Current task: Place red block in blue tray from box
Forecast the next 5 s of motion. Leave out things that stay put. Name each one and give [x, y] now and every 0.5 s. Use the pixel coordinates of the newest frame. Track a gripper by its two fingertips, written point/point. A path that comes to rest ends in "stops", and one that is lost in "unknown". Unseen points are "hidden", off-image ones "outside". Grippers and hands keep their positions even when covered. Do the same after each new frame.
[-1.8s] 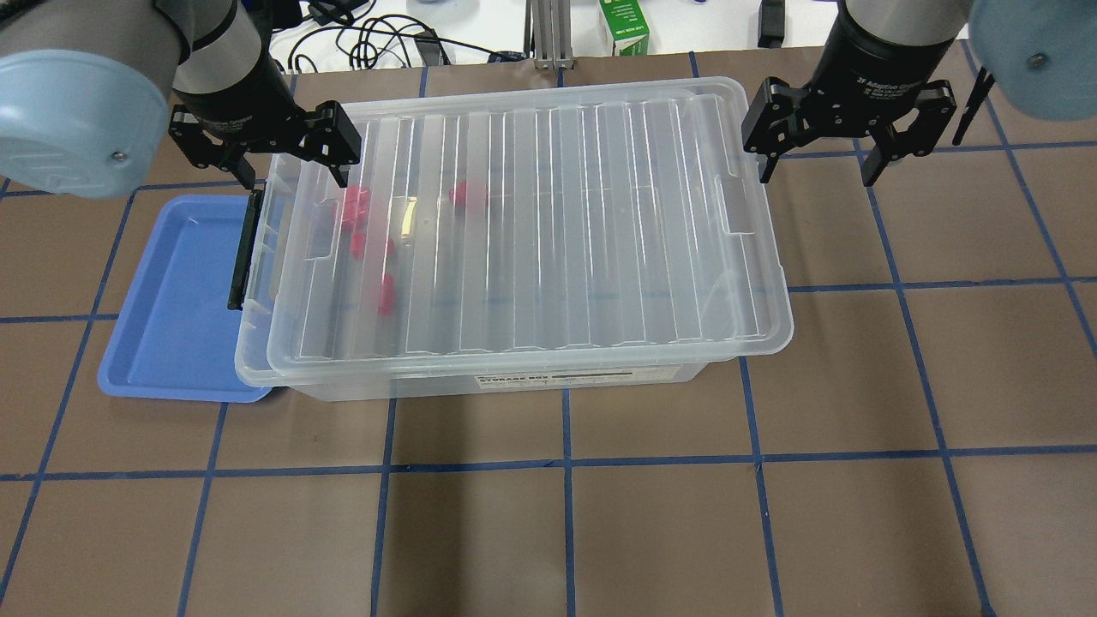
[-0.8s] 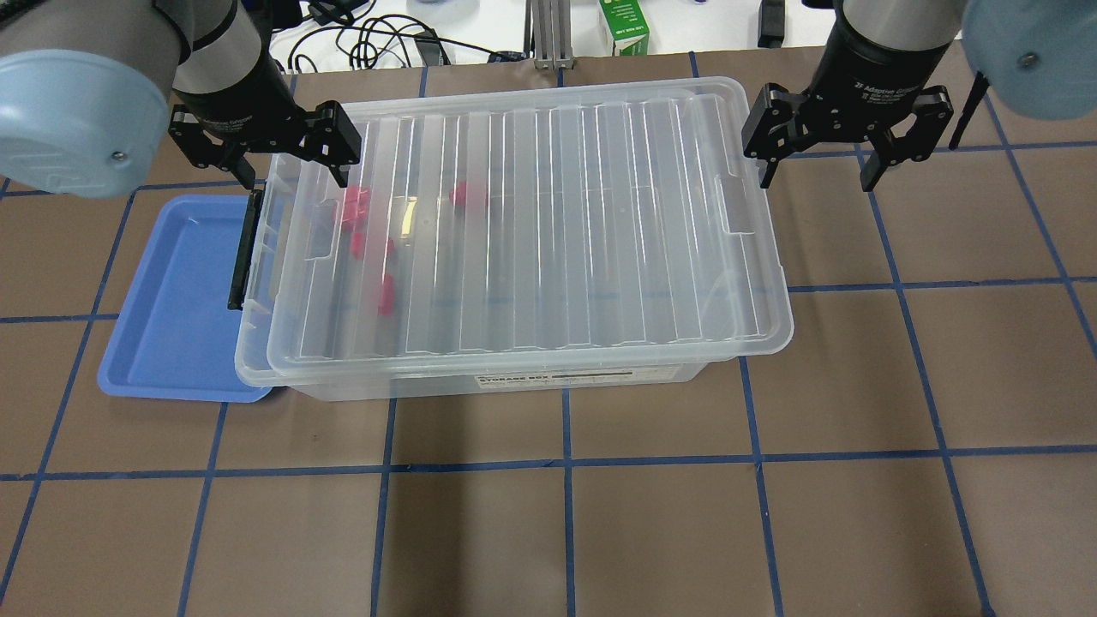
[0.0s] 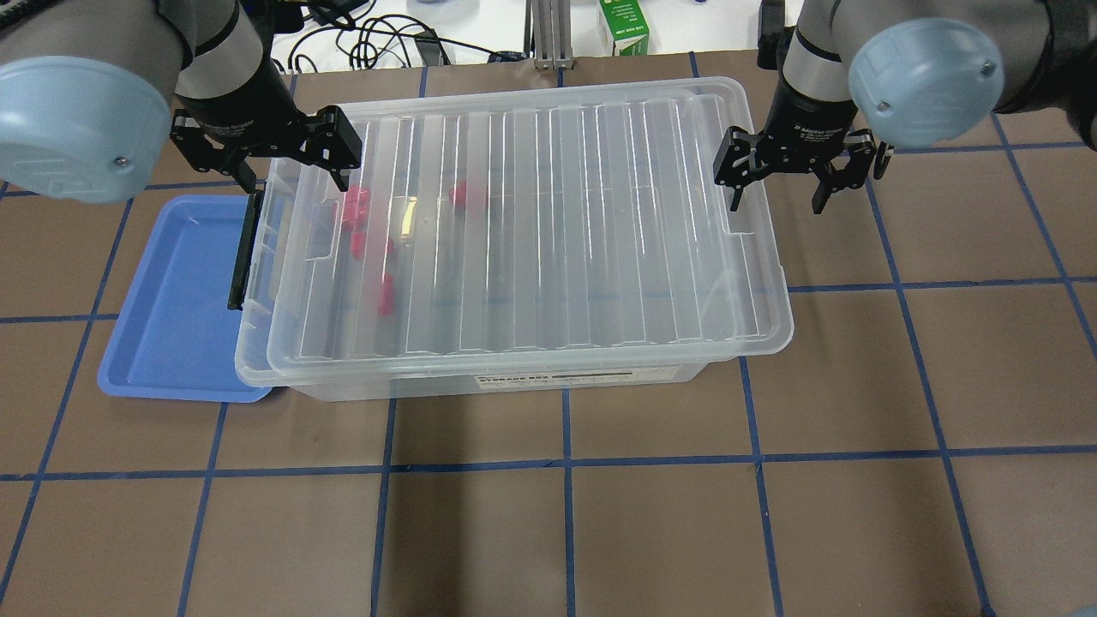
clear plastic lid: [521, 225] [522, 225] [524, 225] [547, 222] [579, 220] [613, 217] [648, 214] [669, 213] [675, 212] stops
robot's left gripper: [258, 186]/[342, 184] [257, 186]/[342, 184] [258, 185]/[343, 183] [257, 184]/[342, 181] [253, 181]/[338, 178] [252, 181]/[336, 177] [255, 188]/[339, 185] [258, 188]/[342, 184] [283, 210]/[359, 203] [322, 263]/[389, 258] [356, 283]/[417, 276]
robot's right gripper: [736, 204]/[813, 208] [737, 206]/[811, 209] [751, 207]/[824, 211] [770, 206]/[844, 208] [806, 196]/[881, 198] [841, 190]/[916, 193] [875, 188]/[952, 186] [898, 184]/[975, 181] [904, 184]/[982, 179] [908, 178]/[987, 172] [918, 148]/[1006, 143]

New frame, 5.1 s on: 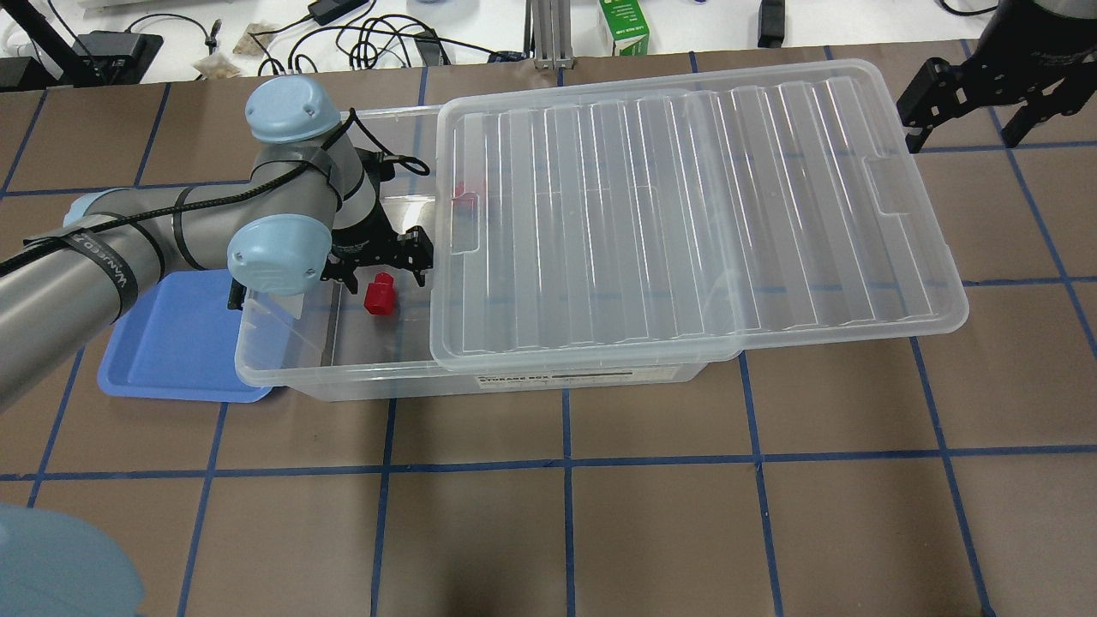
red block: [381, 295] [381, 295] [381, 295] [381, 295] [379, 292] [367, 277] [303, 244] [185, 196] [118, 233] [167, 272] [184, 286]
robot's left gripper: [358, 287]/[419, 280] [358, 304]/[418, 298] [360, 302]/[419, 297] [358, 295]/[416, 295] [368, 295]/[396, 294] [366, 287]/[388, 286] [331, 236]/[357, 234] [189, 183]/[216, 182] [109, 230]/[132, 229] [164, 275]/[184, 275] [171, 282]/[199, 281]
robot's right gripper: [915, 146]/[1004, 140] [889, 151]/[983, 143] [877, 160]/[965, 153] [877, 165]/[965, 158] [879, 167]/[967, 159] [880, 165]/[968, 157] [881, 164]/[969, 156] [881, 165]/[969, 157] [880, 167]/[968, 160] [882, 170]/[969, 162] [913, 165]/[1001, 162]

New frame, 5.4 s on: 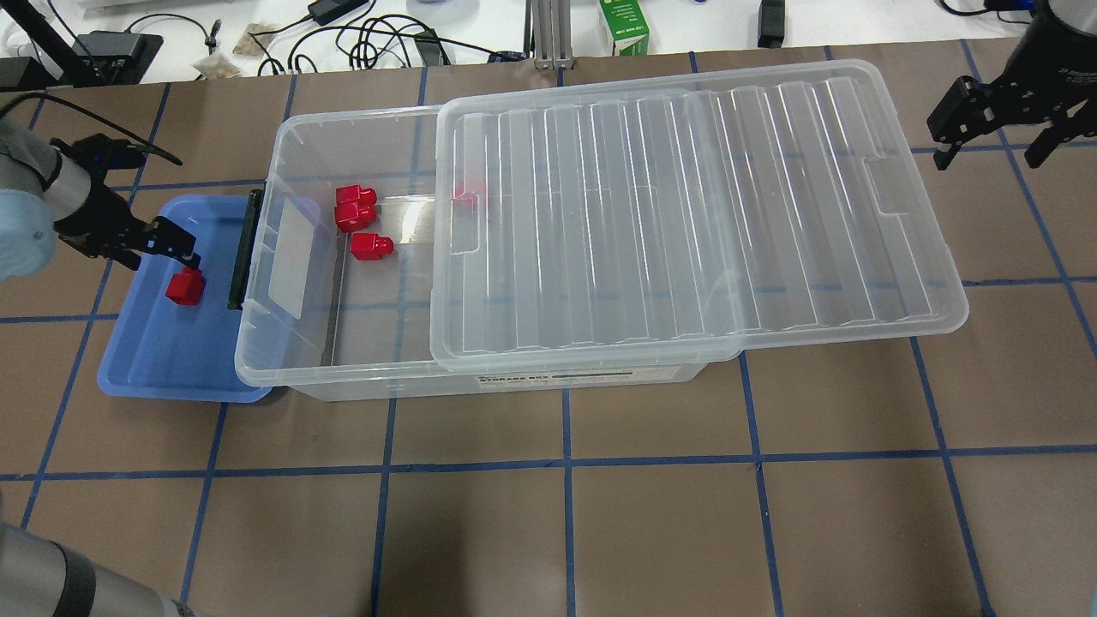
clear plastic lid: [679, 212] [679, 212] [679, 212] [675, 212] [668, 212] [640, 214] [596, 217] [547, 221] [534, 222] [522, 223] [518, 223]
robot's left gripper: [142, 266]/[197, 265] [140, 235]/[206, 232] [197, 217]/[275, 214] [228, 221]/[308, 214] [228, 221]/[309, 212] [226, 217]/[307, 209] [226, 217]/[306, 208] [226, 217]/[307, 208] [227, 217]/[308, 209] [227, 217]/[307, 209] [245, 219]/[325, 211]
robot's right gripper: [942, 162]/[1027, 160] [960, 173]/[1042, 175] [949, 188]/[1027, 192] [934, 201]/[1009, 204] [921, 201]/[996, 204] [888, 202]/[962, 202] [845, 206]/[919, 205] [793, 209]/[868, 209] [770, 210]/[844, 209] [789, 178]/[872, 177] [789, 177]/[879, 174]

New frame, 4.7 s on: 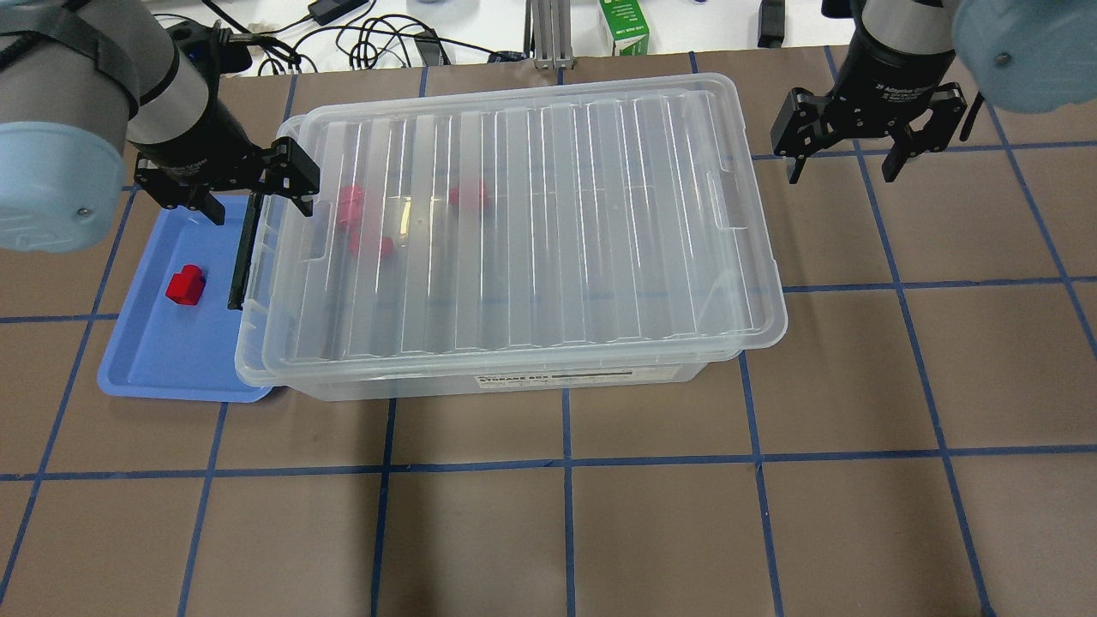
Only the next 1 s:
robot's left gripper: [227, 218]/[308, 209] [267, 221]/[347, 214] [268, 225]/[352, 217]
robot's right gripper: [794, 177]/[881, 176] [788, 178]/[878, 174] [755, 190]/[845, 186]

